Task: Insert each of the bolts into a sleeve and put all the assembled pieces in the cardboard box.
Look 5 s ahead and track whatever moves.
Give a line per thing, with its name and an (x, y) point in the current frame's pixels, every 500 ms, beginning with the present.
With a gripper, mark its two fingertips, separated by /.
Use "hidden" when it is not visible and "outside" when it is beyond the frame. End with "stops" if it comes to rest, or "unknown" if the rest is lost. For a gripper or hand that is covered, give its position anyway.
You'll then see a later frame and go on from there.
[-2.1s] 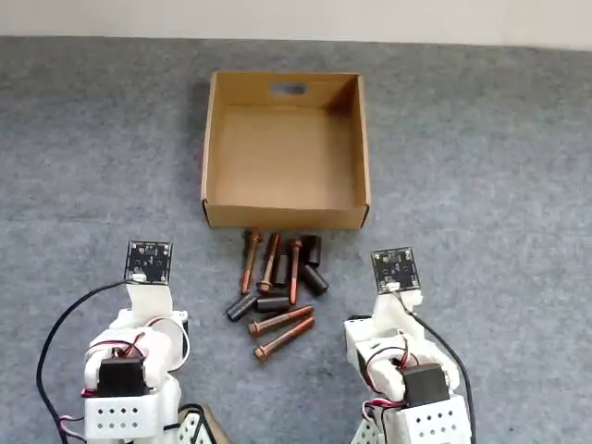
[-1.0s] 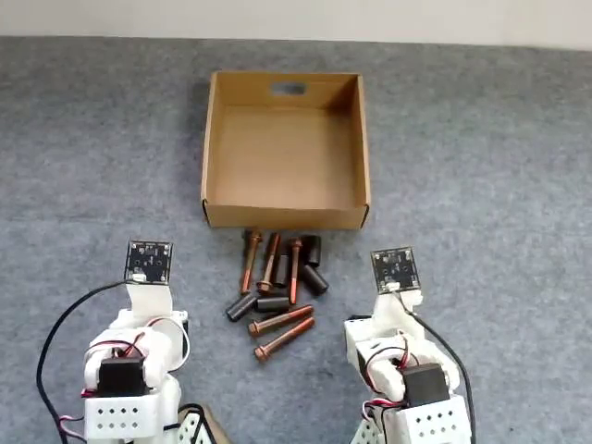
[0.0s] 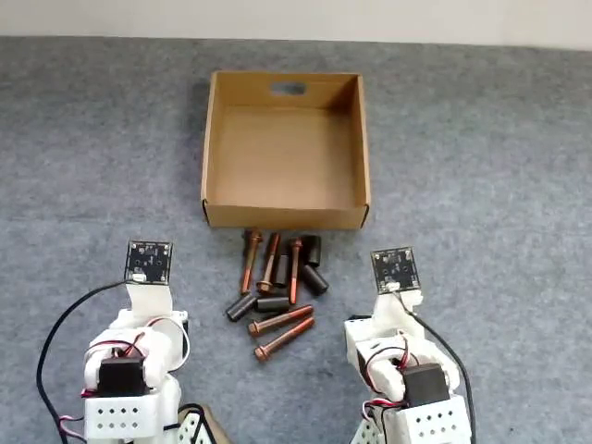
right gripper: (372, 320)/(380, 318) (372, 320)/(380, 318) (363, 322)/(373, 319) (348, 301)/(368, 301) (332, 275)/(365, 278) (332, 255)/(369, 258) (320, 276)/(350, 268) (306, 289)/(331, 275) (305, 285)/(326, 273) (329, 291)/(345, 284) (361, 307)/(378, 303)

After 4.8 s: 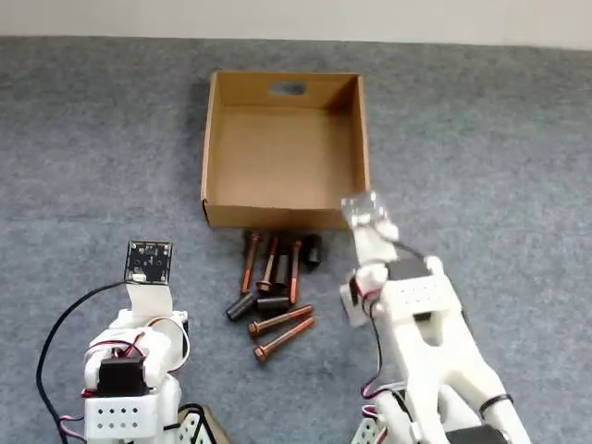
copper bolt: (280, 320) (280, 320) (280, 320) (280, 320) (280, 320) (280, 320) (280, 320) (281, 318) (283, 315) (281, 315) (258, 315)
left gripper: (155, 317)/(163, 317) (155, 317)/(163, 317) (153, 306)/(161, 306) (128, 262)/(140, 263) (195, 278)/(207, 285) (222, 297)/(242, 308) (234, 313)/(256, 327) (238, 316)/(261, 332) (242, 316)/(262, 332) (244, 314)/(255, 324) (218, 298)/(227, 307)
right gripper: (362, 302)/(378, 297) (361, 316)/(377, 312) (370, 301)/(387, 298) (361, 287)/(378, 284) (358, 284)/(376, 280) (357, 290)/(375, 286) stops

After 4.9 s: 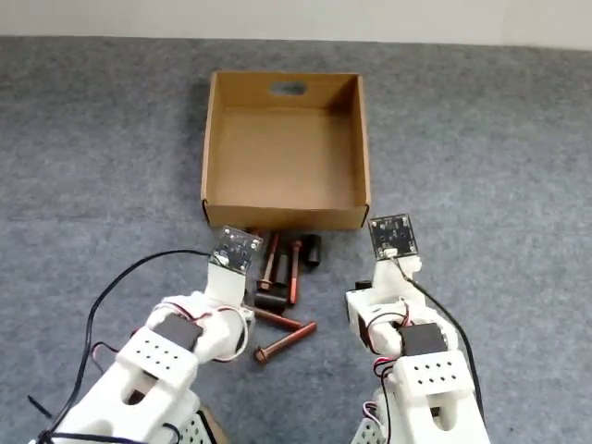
black sleeve: (364, 289) (364, 289) (364, 289) (364, 289) (364, 289) (364, 289) (364, 289) (364, 289) (364, 289) (347, 275) (309, 245)
copper bolt: (270, 316) (211, 310) (211, 312) (196, 322) (185, 329) hidden hidden hidden hidden hidden (117, 239)
copper bolt: (244, 257) (234, 249) stops
left gripper: (230, 299)/(239, 309) (167, 297)/(179, 299) (180, 309)/(213, 300) (186, 309)/(200, 305) (177, 312)/(189, 311) (112, 292)/(124, 293) (80, 298)/(91, 300) (74, 307)/(85, 310) (72, 315)/(83, 318) (84, 286)/(96, 289) (130, 215)/(144, 216)
right gripper: (357, 290)/(375, 286) (357, 290)/(375, 286) (357, 290)/(375, 286) (357, 290)/(375, 286) (357, 290)/(375, 286) (357, 290)/(375, 286) (357, 290)/(375, 286) (357, 290)/(375, 286) (357, 290)/(375, 286) (339, 277)/(356, 272) (299, 248)/(319, 240)

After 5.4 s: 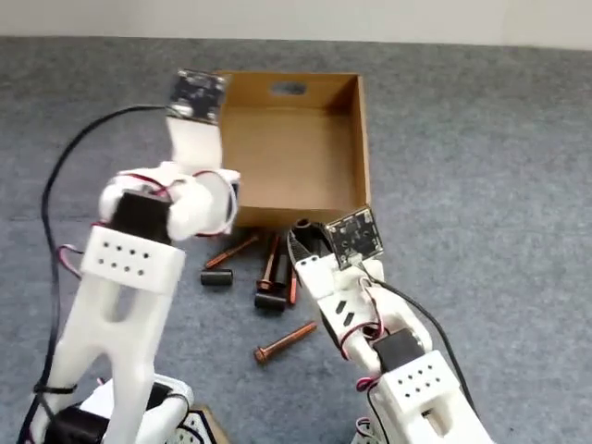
black sleeve: (302, 231) (305, 232) (306, 230) (306, 220) (305, 215) (304, 215) (304, 215) hidden hidden hidden hidden
copper bolt: hidden (251, 174) (268, 184) (275, 184) (272, 178) (271, 176) (281, 179) (295, 184) (302, 188) (303, 191) (303, 196)
left gripper: (211, 196)/(225, 200) (234, 171)/(253, 176) (261, 174)/(283, 179) (270, 174)/(293, 176) (265, 168)/(290, 169) (262, 167)/(288, 165) (271, 168)/(298, 169) (285, 172)/(310, 176) (291, 176)/(315, 182) (293, 180)/(316, 187) (291, 184)/(317, 191)
right gripper: (290, 233)/(313, 225) (293, 233)/(316, 226) (295, 232)/(317, 225) (295, 225)/(317, 215) stops

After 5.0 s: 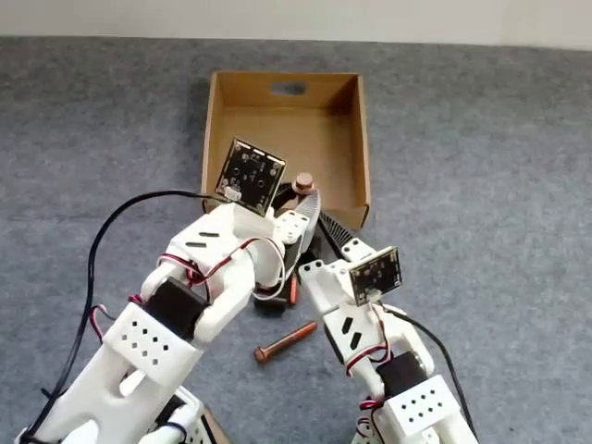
black sleeve: hidden hidden hidden (307, 231) (326, 193) (344, 151) hidden hidden (326, 182) stops
copper bolt: (303, 196) (303, 213) (303, 230) (307, 233) (326, 196) (338, 156) (329, 162) (327, 176) (326, 186) stops
left gripper: (291, 184)/(317, 191) (247, 203)/(270, 209) (202, 222)/(223, 226) (176, 242)/(194, 244) (177, 255)/(193, 258) stops
right gripper: (292, 222)/(315, 211) (292, 228)/(315, 219) (292, 235)/(315, 227) (295, 231)/(319, 223) (314, 193)/(337, 186) (329, 153)/(348, 148) (320, 158)/(338, 155) (318, 172)/(337, 169) (316, 183)/(337, 180) (317, 175)/(343, 173) (330, 148)/(357, 145)

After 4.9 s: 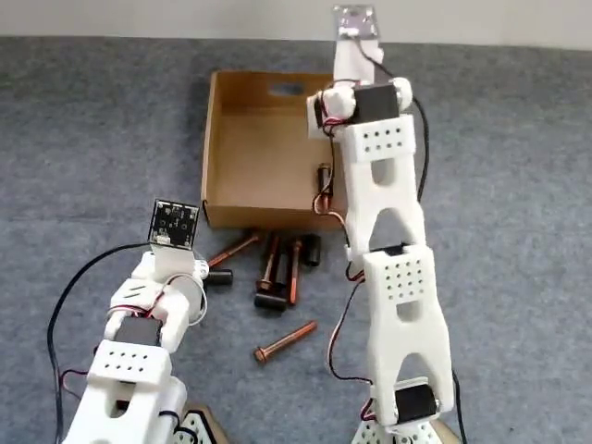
left gripper: (177, 256)/(193, 259) (177, 256)/(193, 259) (139, 257)/(154, 253) (133, 253)/(146, 248) (130, 253)/(144, 248) (130, 253)/(144, 248) (130, 253)/(144, 248) (130, 253)/(144, 248) (130, 253)/(144, 248) (141, 253)/(156, 250) (168, 252)/(185, 257)
right gripper: (330, 148)/(356, 146) (330, 146)/(360, 142) (272, 300)/(291, 284) (268, 309)/(282, 292) (266, 312)/(277, 297) (280, 304)/(292, 291) (366, 296)/(383, 291) (376, 318)/(393, 314) (376, 324)/(392, 319) (374, 310)/(391, 305) (371, 288)/(389, 284)

